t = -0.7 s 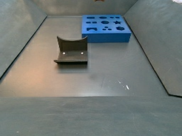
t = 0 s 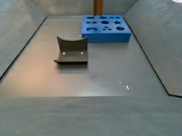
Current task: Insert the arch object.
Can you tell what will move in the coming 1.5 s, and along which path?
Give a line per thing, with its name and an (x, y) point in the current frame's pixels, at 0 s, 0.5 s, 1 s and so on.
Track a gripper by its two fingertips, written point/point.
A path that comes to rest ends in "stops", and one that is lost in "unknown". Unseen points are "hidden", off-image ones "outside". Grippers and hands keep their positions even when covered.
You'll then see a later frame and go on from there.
brown arch-shaped peg: (98, 7) (94, 12) (94, 13) (93, 15)
robot gripper: outside (87, 1)/(101, 0) (87, 3)/(101, 3) (86, 6)/(101, 6)

